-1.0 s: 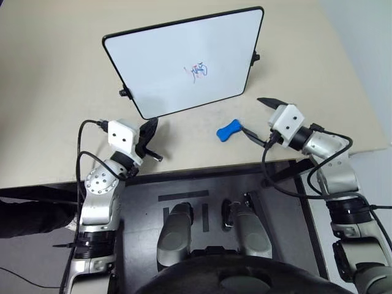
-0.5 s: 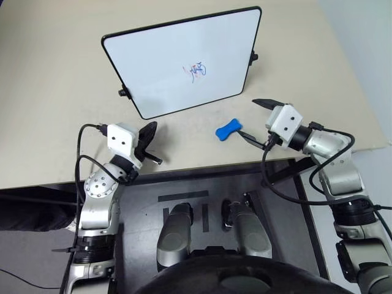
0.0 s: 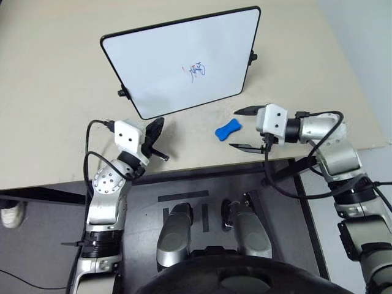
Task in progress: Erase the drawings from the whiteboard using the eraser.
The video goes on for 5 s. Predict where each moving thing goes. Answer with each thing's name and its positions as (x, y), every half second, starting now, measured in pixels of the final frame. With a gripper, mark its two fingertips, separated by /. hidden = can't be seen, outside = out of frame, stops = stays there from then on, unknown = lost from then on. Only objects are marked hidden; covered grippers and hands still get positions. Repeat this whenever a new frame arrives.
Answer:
blue bone-shaped eraser: (228, 130) (230, 130) (229, 128) (227, 130) (227, 128) (214, 98) (204, 75) (200, 71) (198, 75) (188, 47) (186, 90)
left gripper: (162, 117)/(164, 118) (164, 123)/(166, 124) (164, 121)/(166, 122) (165, 119)/(167, 120) (166, 118)/(168, 119) (166, 118)/(168, 119) (168, 117)/(170, 118) (169, 116)/(170, 117) (170, 115)/(171, 116) stops
right gripper: (233, 113)/(228, 144) (231, 122)/(230, 150) (231, 124)/(230, 146) (229, 127)/(229, 135) (227, 127)/(226, 131) (214, 99)/(213, 102) (204, 78)/(203, 81) (200, 72)/(199, 75) (198, 77)/(196, 80) (188, 51)/(186, 55) (186, 91)/(185, 94)

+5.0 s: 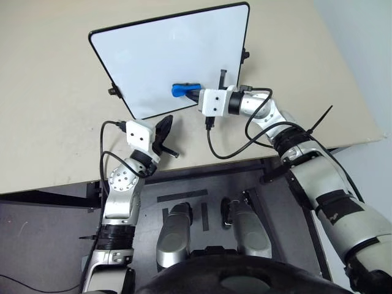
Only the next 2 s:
blue bone-shaped eraser: (186, 90) (195, 83) (214, 103) (226, 130) (227, 131)
left gripper: (171, 115)/(173, 116) (170, 115)/(172, 116) (168, 116)/(170, 117) (163, 115)/(165, 117) (159, 116)/(160, 117)
right gripper: (186, 91)/(185, 94) (195, 85)/(194, 88) (215, 103)/(214, 108) (230, 116)/(226, 134) (235, 102)/(229, 133)

